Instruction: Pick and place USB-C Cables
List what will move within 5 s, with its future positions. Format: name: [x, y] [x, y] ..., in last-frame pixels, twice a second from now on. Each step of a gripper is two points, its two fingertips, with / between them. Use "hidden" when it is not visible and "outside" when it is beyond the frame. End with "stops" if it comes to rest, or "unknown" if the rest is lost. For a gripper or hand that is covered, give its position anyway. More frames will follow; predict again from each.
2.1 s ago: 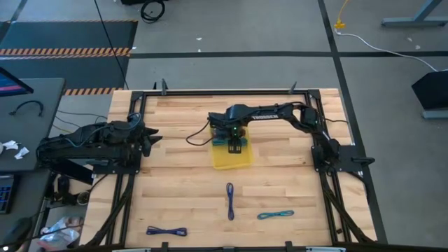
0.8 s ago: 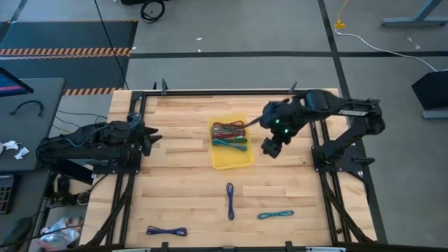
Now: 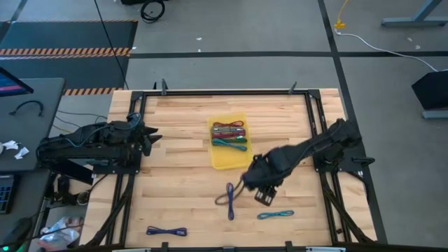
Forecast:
teal bundled cable: [276, 214] [276, 214] [276, 214] [276, 214] [275, 214] [275, 210] [269, 203] [251, 177] [239, 150] [238, 151] [236, 153]
robot's right gripper: [269, 192]/[273, 182] [280, 210]/[283, 199] [275, 219]/[278, 209] [272, 218]/[274, 208] [276, 220]/[277, 210] [276, 218]/[278, 210] [275, 214]/[275, 214] [250, 183]/[250, 182] [237, 137]/[237, 136] [237, 124]/[238, 124] [232, 147]/[232, 147]

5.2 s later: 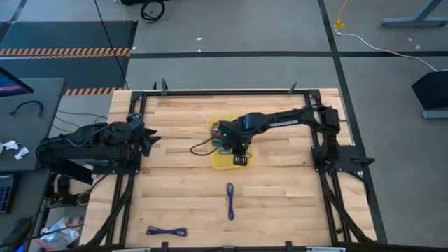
robot's left gripper: [157, 132]/[161, 137] [157, 132]/[161, 137] [157, 131]/[161, 137] [157, 131]/[161, 136] [157, 131]/[161, 136] [157, 131]/[161, 136] [157, 131]/[161, 136] [164, 138]/[165, 143] [153, 151]/[147, 156] [171, 164]/[169, 166] [168, 181]/[168, 181]
robot's right gripper: [235, 155]/[235, 155] [234, 154]/[234, 154] [235, 147]/[235, 147] [232, 148]/[231, 147] [232, 148]/[232, 147] [233, 150]/[233, 147] [228, 146]/[228, 141] [207, 144]/[207, 139] [214, 138]/[213, 132] [227, 126]/[225, 119] [281, 106]/[277, 99]

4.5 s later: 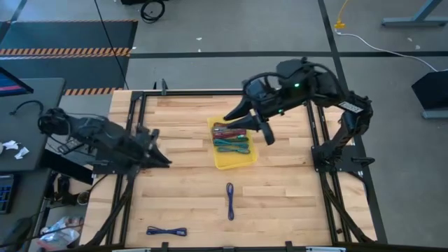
dark blue bundled cable: [167, 231] [167, 231] [167, 231] [167, 231] [167, 231] [167, 231] [167, 231] [167, 230] [167, 227] [167, 222] [180, 191]
robot's left gripper: [171, 164]/[169, 166] [168, 181]/[168, 181] [167, 210]/[167, 210] [158, 243]/[158, 243] [163, 237]/[163, 241] [169, 232]/[168, 235] [167, 231]/[166, 238] [164, 223]/[164, 233] [167, 223]/[166, 232] [167, 226]/[167, 227] [178, 197]/[178, 197]
robot's right gripper: [227, 126]/[225, 119] [281, 106]/[277, 99] [297, 103]/[291, 96] [283, 112]/[278, 105] [275, 119]/[271, 113] [273, 120]/[269, 113] stops

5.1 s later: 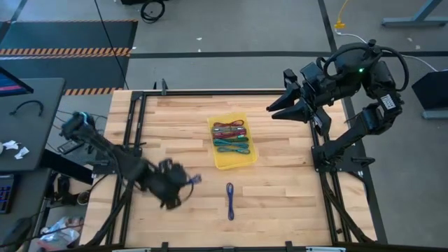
dark blue bundled cable: [183, 183] [209, 130] [224, 139] [230, 142] [229, 140] [228, 142] [226, 143] [225, 145] stops
robot's left gripper: [183, 186]/[183, 187] [209, 132]/[209, 132] [225, 134]/[225, 135] [236, 150]/[236, 151] [230, 141]/[230, 141] [228, 143]/[228, 143] [227, 143]/[227, 144] [222, 147]/[222, 147] [224, 145]/[224, 150] [232, 142]/[231, 148] [190, 119]/[192, 127]

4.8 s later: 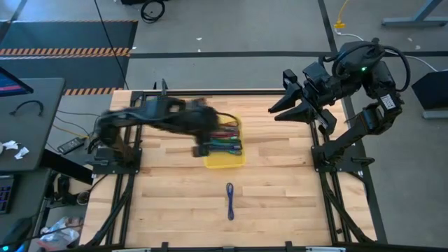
robot's left gripper: [214, 126]/[215, 134] [163, 119]/[166, 127] [150, 122]/[152, 129] [145, 122]/[146, 129] [144, 121]/[146, 128] [144, 117]/[146, 124] stops
robot's right gripper: [275, 119]/[270, 112] [268, 135]/[268, 130] [246, 173]/[249, 170] [232, 206]/[235, 205] [228, 212]/[231, 210] [226, 203]/[229, 201] [237, 208]/[240, 205] [230, 202]/[236, 197] [228, 197]/[234, 193] [224, 207]/[230, 203] [229, 204]/[230, 203]

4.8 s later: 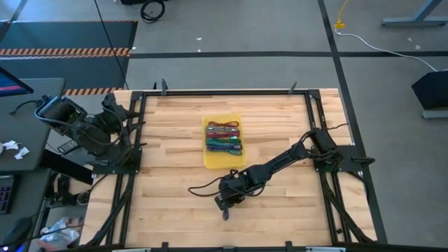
dark blue bundled cable: [226, 202] [225, 183] [224, 164] [236, 130] [227, 142] [226, 154] [225, 149] [224, 150] [225, 150] stops
robot's right gripper: [226, 206]/[231, 203] [232, 205]/[232, 205] [226, 170]/[226, 170] [245, 131]/[245, 131] [228, 141]/[228, 141] [231, 159]/[231, 159] [228, 149]/[228, 149] [225, 148]/[225, 148] [230, 150]/[230, 150] [233, 153]/[233, 153] [229, 156]/[229, 152]

